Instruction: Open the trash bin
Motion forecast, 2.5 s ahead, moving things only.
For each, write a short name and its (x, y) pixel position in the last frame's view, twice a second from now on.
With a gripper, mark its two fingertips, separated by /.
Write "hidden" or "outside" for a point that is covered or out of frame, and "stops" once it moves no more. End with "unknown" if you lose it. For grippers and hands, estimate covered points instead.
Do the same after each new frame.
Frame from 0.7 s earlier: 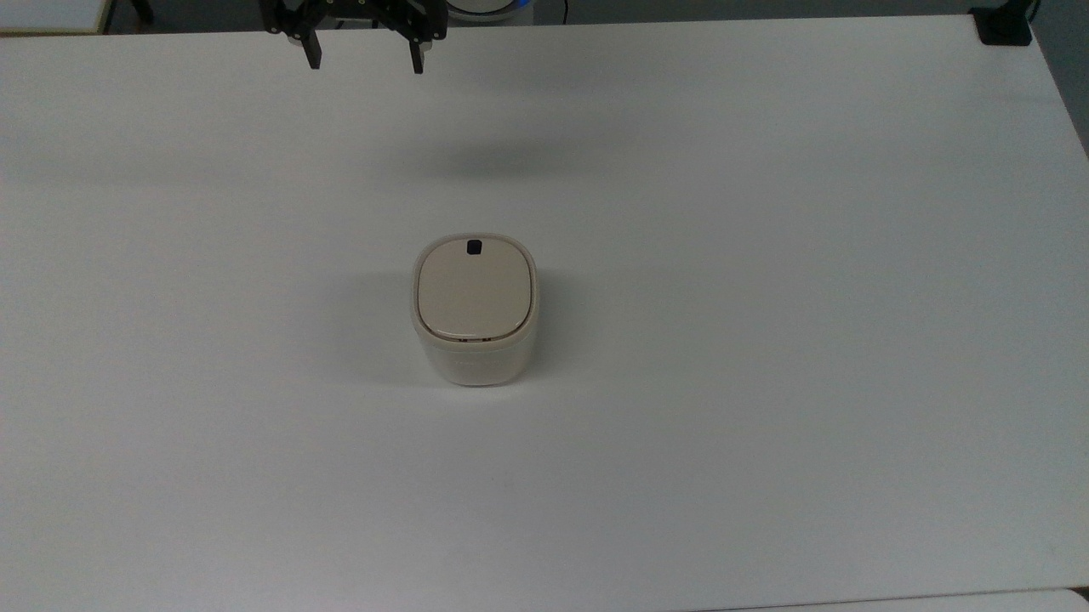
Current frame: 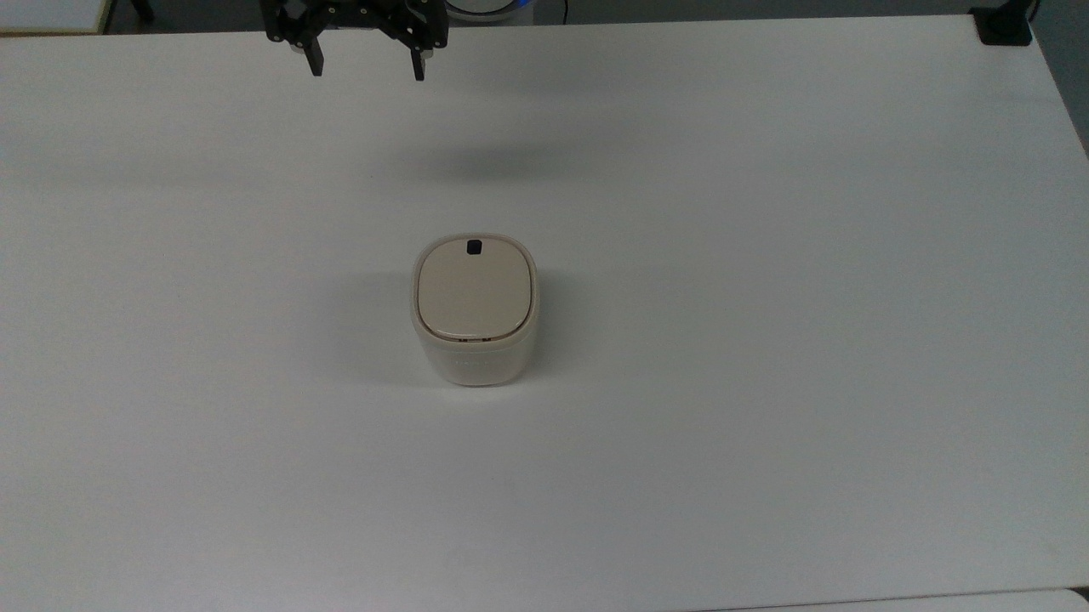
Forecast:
black robot gripper: (318, 75)/(420, 80) (353, 109)/(402, 111) (416, 187)/(425, 187) (467, 262)/(476, 262) (457, 247)/(472, 247) (400, 170)/(432, 170)

